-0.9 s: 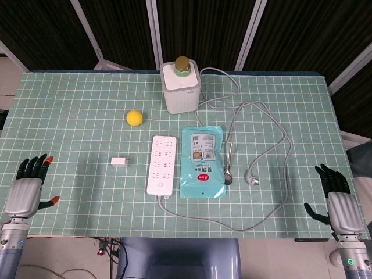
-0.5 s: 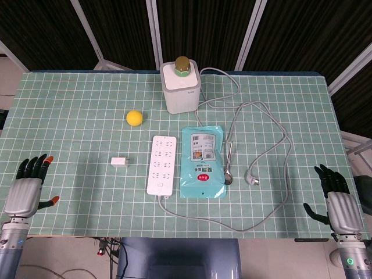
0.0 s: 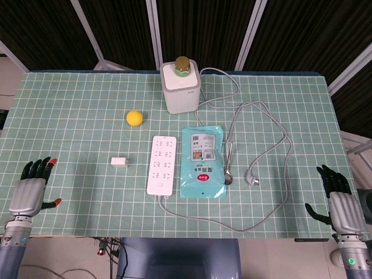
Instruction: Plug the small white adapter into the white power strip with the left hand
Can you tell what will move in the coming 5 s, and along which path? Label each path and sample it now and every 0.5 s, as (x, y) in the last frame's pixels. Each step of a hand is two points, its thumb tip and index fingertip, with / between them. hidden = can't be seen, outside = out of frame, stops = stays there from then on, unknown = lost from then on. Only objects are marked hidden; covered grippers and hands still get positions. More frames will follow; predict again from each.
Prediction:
small white adapter: (120, 162) (120, 162) (120, 162) (120, 162) (120, 162) (125, 161) (131, 163) (131, 163) (132, 163) (132, 163) (133, 161)
left robot hand: (60, 199)/(56, 159) (81, 183)/(84, 155) (95, 182)/(98, 157) (102, 181)/(106, 158) (107, 181)/(111, 158) (113, 179)/(119, 157) (120, 181)/(127, 159) (119, 180)/(124, 152) (124, 172)/(130, 150) (130, 170)/(136, 155) (133, 166)/(137, 154)

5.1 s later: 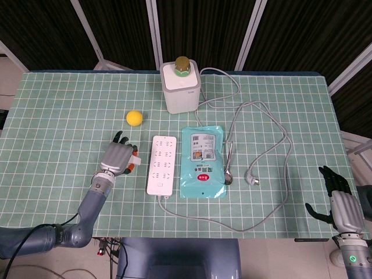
small white adapter: (133, 160) (141, 146) hidden hidden hidden hidden hidden hidden hidden hidden hidden
left robot hand: (133, 165)/(137, 153) (140, 152)/(144, 141) (150, 147)/(156, 139) (152, 147)/(157, 140) (156, 149)/(161, 142) (160, 150)/(164, 143) (161, 151)/(166, 145) (162, 152)/(167, 146) (163, 153)/(168, 147) (164, 155)/(169, 148) (166, 156)/(170, 150)

